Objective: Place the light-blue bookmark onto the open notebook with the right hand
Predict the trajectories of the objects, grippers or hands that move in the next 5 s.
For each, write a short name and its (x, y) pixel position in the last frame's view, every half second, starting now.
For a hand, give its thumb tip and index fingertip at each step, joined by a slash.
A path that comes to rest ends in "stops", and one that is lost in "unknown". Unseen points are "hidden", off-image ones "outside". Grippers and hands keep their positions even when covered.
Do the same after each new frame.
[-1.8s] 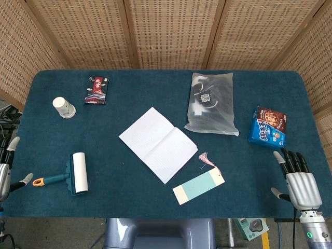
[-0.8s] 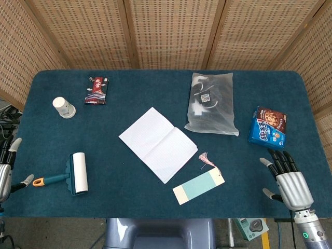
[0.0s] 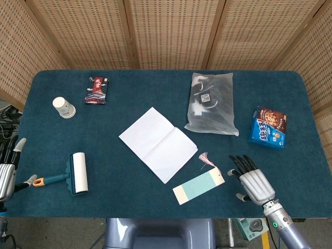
light-blue bookmark with pink tassel: (199, 186) (199, 186) (199, 186) (199, 186) (199, 186) (199, 186) (199, 186) (199, 186) (198, 184) (196, 180) (191, 169)
left robot hand: (36, 175)/(25, 139) (37, 175)/(26, 139) (37, 175)/(28, 139) (38, 175)/(29, 139) (39, 175)/(30, 139) (40, 175)/(30, 139) (40, 175)/(31, 139) (40, 175)/(31, 139) (40, 175)/(31, 139) (41, 175)/(32, 139) (42, 176)/(34, 139)
right robot hand: (237, 195)/(229, 173) (225, 192)/(216, 172) (214, 195)/(203, 174) (209, 195)/(196, 174) (208, 193)/(194, 173) (207, 192)/(194, 173) (206, 191)/(194, 173) (205, 191)/(193, 173) (205, 190)/(193, 171) (204, 185)/(191, 167) (199, 175)/(185, 157)

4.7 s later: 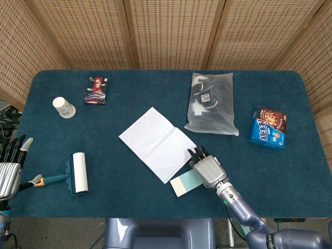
light-blue bookmark with pink tassel: (196, 177) (188, 164) (169, 156) (161, 149) (153, 148) (149, 143) (153, 139) stops
left robot hand: (41, 175)/(32, 139) (43, 176)/(36, 139) (43, 174)/(35, 136) (38, 171)/(27, 134) (35, 170)/(24, 133) stops
right robot hand: (204, 183)/(190, 164) (196, 170)/(182, 151) (174, 158)/(161, 143) (166, 150)/(153, 136) (156, 147)/(143, 135) (152, 143)/(139, 130) (156, 138)/(143, 126) (158, 137)/(146, 125) (157, 138)/(143, 125) (156, 141)/(142, 129) (159, 141)/(146, 130)

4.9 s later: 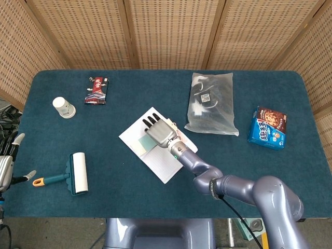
light-blue bookmark with pink tassel: (155, 137) (155, 137) (155, 137) (155, 138) (153, 140) (151, 139) (151, 138) (151, 140) (150, 142) (149, 140) (150, 139)
left robot hand: (35, 171)/(24, 134) (37, 172)/(26, 135) (38, 172)/(28, 135) (38, 172)/(28, 135) (38, 172)/(29, 135) (39, 172)/(29, 135) stops
right robot hand: (158, 142)/(145, 130) (161, 141)/(148, 128) (165, 139)/(154, 126) (169, 139)/(159, 128) (168, 141)/(158, 131) (166, 140)/(157, 131) (167, 139)/(157, 130) (166, 141)/(156, 132) (165, 143)/(154, 134) (164, 141)/(154, 132) (165, 140)/(154, 131)

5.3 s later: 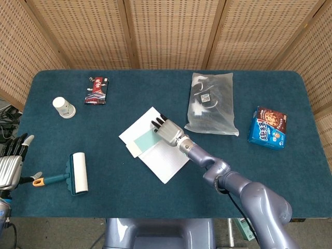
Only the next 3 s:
right robot hand: (165, 140)/(155, 131) (164, 140)/(154, 132) (165, 139)/(155, 131) (166, 138)/(154, 129) (167, 136)/(152, 122) (185, 139)/(168, 115) (220, 150)/(211, 118)

